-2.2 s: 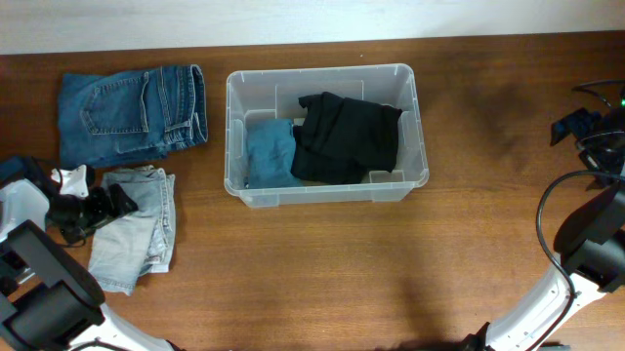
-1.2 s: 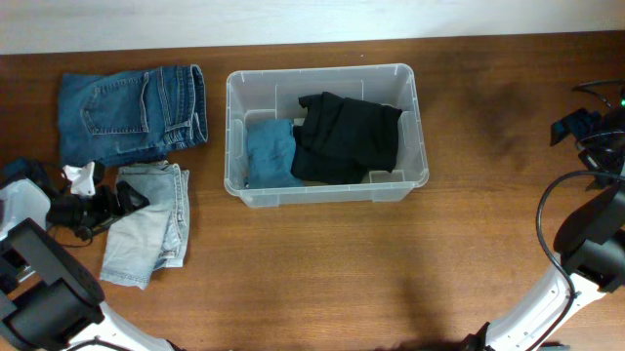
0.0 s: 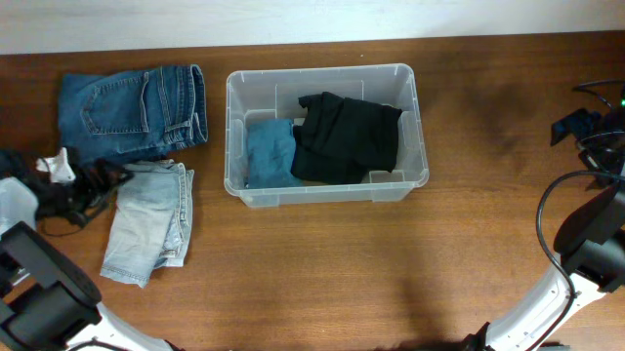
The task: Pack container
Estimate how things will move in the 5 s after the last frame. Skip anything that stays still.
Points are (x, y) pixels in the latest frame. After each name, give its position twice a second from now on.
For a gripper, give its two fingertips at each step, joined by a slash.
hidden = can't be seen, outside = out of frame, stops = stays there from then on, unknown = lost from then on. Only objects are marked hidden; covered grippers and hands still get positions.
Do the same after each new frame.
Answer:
folded light blue jeans: (149, 220) (149, 220) (149, 220) (149, 220) (150, 220) (153, 210) (156, 186) (156, 172) stops
folded dark blue jeans: (132, 114) (132, 114) (132, 114) (132, 114) (132, 114) (131, 109) (128, 97) (124, 90) stops
robot's left gripper: (112, 201)/(134, 173) (100, 199)/(129, 179) (141, 201)/(141, 201) (143, 216)/(143, 216) (144, 222)/(144, 222) (158, 213)/(158, 213) (159, 179)/(159, 179) (150, 166)/(156, 161) (102, 181)/(131, 162) (110, 178)/(139, 166) (122, 177)/(148, 165)

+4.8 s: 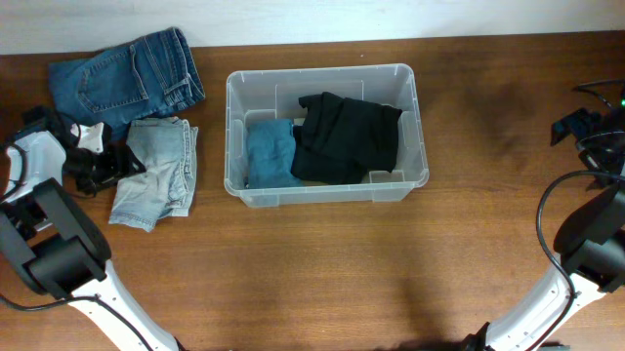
folded light blue jeans: (156, 172) (156, 172) (164, 170) (159, 144) (154, 118) (208, 84) (291, 90) (323, 82) (356, 96) (377, 100) (390, 104)
robot's left gripper: (118, 180)/(145, 167) (130, 175)/(153, 162) (144, 172)/(147, 170) (152, 159)/(154, 157) (137, 111)/(140, 110) (194, 73)/(197, 73) (278, 81)/(283, 80) (314, 70)/(319, 69) (340, 94)/(345, 93) (353, 93)/(358, 93) (380, 98)/(384, 99)

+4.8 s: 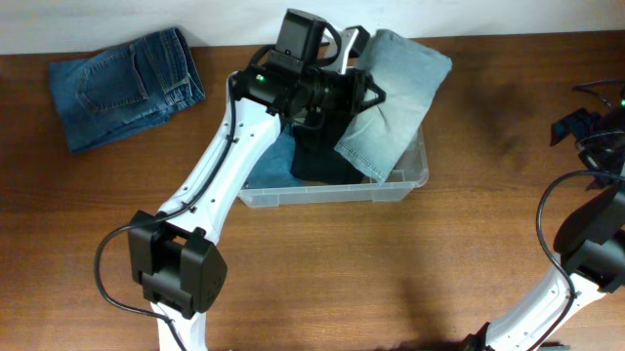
folded light blue jeans: (392, 102) (384, 108) (365, 120) (345, 130) (322, 133) stops
robot's left gripper: (379, 95)/(384, 96) (378, 99)/(382, 100) (372, 116)/(376, 117) (319, 124)/(325, 123) (264, 128)/(300, 124) (271, 94)/(300, 95) (313, 104)/(313, 104) (316, 112)/(316, 112) (314, 125)/(314, 125) (308, 152)/(308, 152) (315, 174)/(315, 174)

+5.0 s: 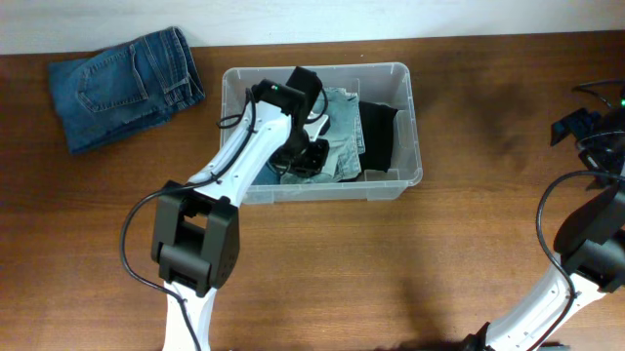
robot's left gripper: (314, 174)/(314, 174) (316, 157)/(316, 157) (308, 171)/(308, 171) (308, 177)/(308, 177) (310, 175)/(310, 175) (313, 181)/(313, 181) (328, 146)/(328, 146) (345, 98)/(345, 98) (349, 103)/(349, 103) (349, 100)/(349, 100) (337, 98)/(337, 98)

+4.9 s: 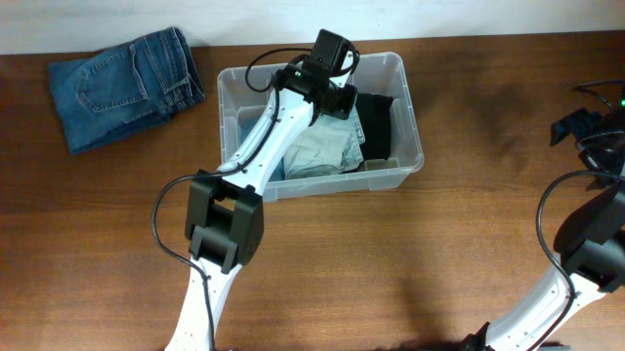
robot's left gripper: (339, 97)/(339, 97) (332, 99)/(332, 99) (315, 142)/(315, 142) (306, 169)/(306, 169) (314, 178)/(314, 178) (319, 178)/(319, 178) (314, 122)/(314, 122) (296, 106)/(296, 106) (297, 104)/(297, 104) (328, 88)/(328, 88) (350, 105)/(350, 105)

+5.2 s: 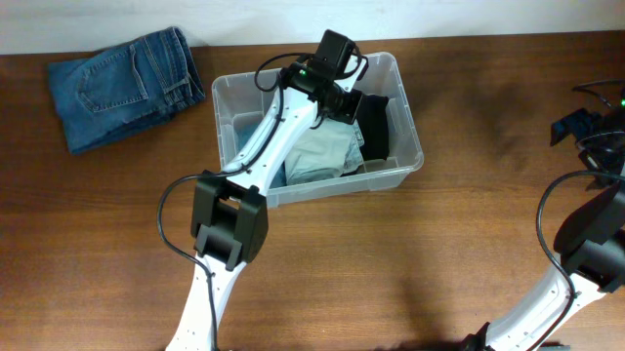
folded dark blue jeans: (124, 90) (124, 90) (124, 90) (124, 90) (124, 90) (124, 90) (124, 90) (124, 90) (125, 90) (134, 87) (105, 63)
robot's left gripper: (349, 105)/(349, 105) (300, 83)/(318, 87) (186, 84)/(212, 81) (90, 94)/(114, 82) (46, 107)/(67, 93) (54, 125)/(77, 110) (61, 127)/(83, 111) (67, 124)/(88, 108) (78, 122)/(88, 113) (90, 116)/(91, 115) (63, 37)/(64, 36)

